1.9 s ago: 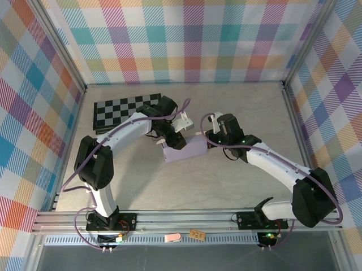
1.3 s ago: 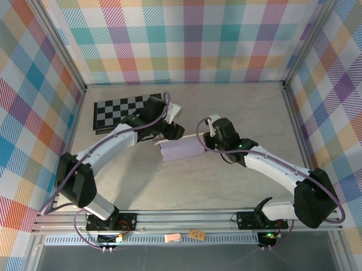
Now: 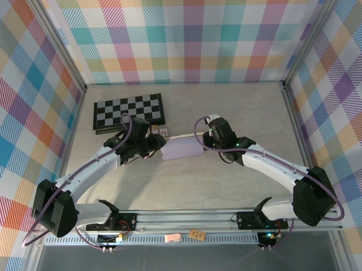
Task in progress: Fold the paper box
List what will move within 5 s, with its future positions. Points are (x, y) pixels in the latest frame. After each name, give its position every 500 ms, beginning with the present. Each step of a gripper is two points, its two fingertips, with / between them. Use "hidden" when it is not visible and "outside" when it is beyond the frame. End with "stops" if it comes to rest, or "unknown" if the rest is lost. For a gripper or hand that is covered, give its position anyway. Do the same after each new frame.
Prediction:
robot's left gripper: (158, 148)/(164, 143) (160, 146)/(161, 145) (152, 143)/(158, 139) (152, 136)/(158, 138) (157, 138)/(161, 140) (154, 130)/(162, 133) (158, 133)/(163, 135) (158, 135)/(162, 136) (159, 136)/(161, 137) (161, 137)/(161, 137) (162, 138)/(162, 138)

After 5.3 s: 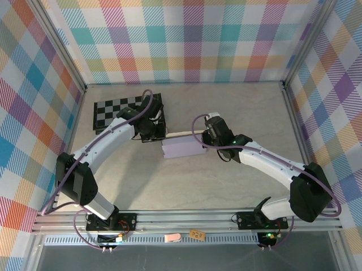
robot's left gripper: (162, 138)/(162, 138) (162, 139)/(162, 139) (162, 141)/(162, 141) (162, 142)/(163, 142) (160, 148)/(163, 148) (157, 144)/(164, 144) (160, 131)/(165, 131) (157, 131)/(163, 132) (159, 132)/(160, 132) (161, 135)/(161, 135) (163, 138)/(163, 138)

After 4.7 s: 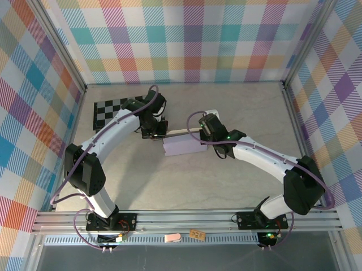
robot's left gripper: (162, 137)/(162, 137) (164, 137)/(165, 137) (164, 143)/(164, 143) (164, 145)/(165, 145) (165, 146)/(165, 146) (165, 143)/(165, 143) stops
robot's right gripper: (208, 131)/(209, 131) (210, 131)/(210, 131) (209, 131)/(209, 131) (209, 131)/(209, 131) (209, 131)/(209, 131) (209, 136)/(215, 136) (202, 135)/(215, 137) (208, 124)/(218, 142) (206, 128)/(211, 147) (207, 132)/(210, 144) (207, 133)/(210, 143)

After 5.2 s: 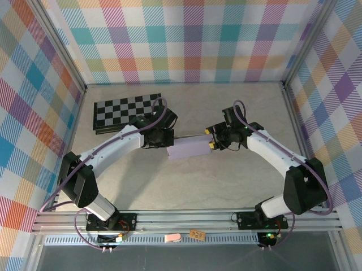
robot's left gripper: (167, 143)/(167, 143) (167, 146)/(170, 146) (168, 149)/(175, 147) (166, 151)/(174, 149) (159, 146)/(165, 137) (165, 151)/(168, 142) (168, 148)/(170, 143) (170, 150)/(172, 145) (164, 149)/(171, 144) (163, 145)/(170, 139) (166, 151)/(170, 147)

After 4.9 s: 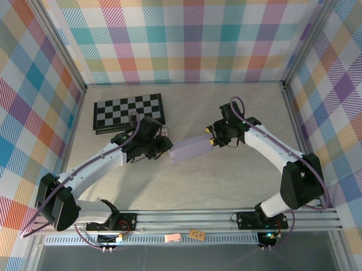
robot's left gripper: (165, 151)/(170, 147) (168, 151)/(171, 149) (166, 146)/(171, 141) (169, 148)/(172, 146) (170, 148)/(171, 147) (170, 148)/(171, 147) (170, 148)/(171, 147) (170, 148)/(171, 147) (170, 148)/(171, 147) (173, 146)/(173, 146) (174, 145)/(174, 145)
robot's right gripper: (208, 133)/(210, 140) (208, 133)/(210, 139) (208, 133)/(210, 139) (208, 133)/(210, 139) (208, 132)/(213, 142) (210, 132)/(217, 141) (214, 135)/(217, 139) (213, 137)/(215, 140) (213, 137)/(214, 139) (213, 135)/(220, 144) (194, 134)/(203, 148)

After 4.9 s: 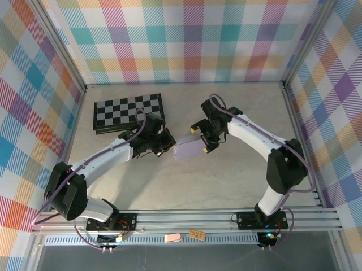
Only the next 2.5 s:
lavender paper box: (195, 145) (195, 145) (198, 157) stops
robot's left gripper: (174, 145)/(174, 145) (171, 148)/(176, 145) (161, 139)/(167, 134) (132, 125)/(150, 114) (102, 147)/(123, 142) (110, 138)/(129, 134)
robot's right gripper: (195, 133)/(204, 148) (197, 138)/(202, 146) (206, 149)/(215, 163) (240, 110)/(258, 123) (244, 139)/(265, 141) (243, 132)/(261, 134)

